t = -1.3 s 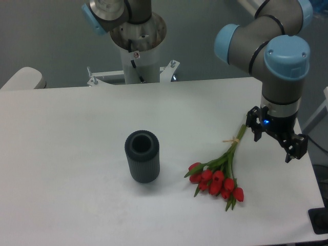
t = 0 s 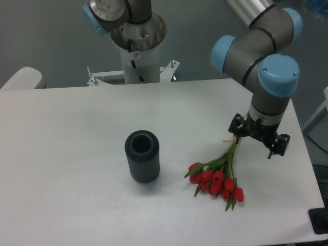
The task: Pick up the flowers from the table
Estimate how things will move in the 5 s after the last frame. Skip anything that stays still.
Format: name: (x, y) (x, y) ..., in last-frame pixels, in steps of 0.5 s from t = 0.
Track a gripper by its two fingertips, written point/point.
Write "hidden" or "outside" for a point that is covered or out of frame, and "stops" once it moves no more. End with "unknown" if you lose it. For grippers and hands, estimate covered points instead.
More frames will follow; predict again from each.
bouquet of red tulips: (219, 172) (219, 172) (219, 172) (219, 172) (219, 172) (219, 172) (216, 171) (217, 172) (223, 179) (220, 188) (224, 186)
gripper: (269, 155)/(240, 141) (251, 154)/(225, 141) (245, 157)/(220, 145) (242, 161)/(217, 148) (239, 163)/(215, 150) (232, 165)/(209, 152) (228, 166)/(213, 158) (229, 167)/(220, 162) (236, 170)/(227, 165) (236, 189)/(225, 183) (228, 186)/(216, 180)

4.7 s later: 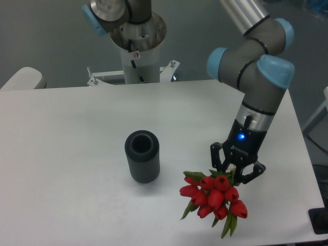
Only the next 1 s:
bouquet of red tulips: (219, 192) (226, 183) (230, 177)
gripper: (230, 192)/(219, 186) (230, 185)/(218, 178) (232, 181)/(218, 174)

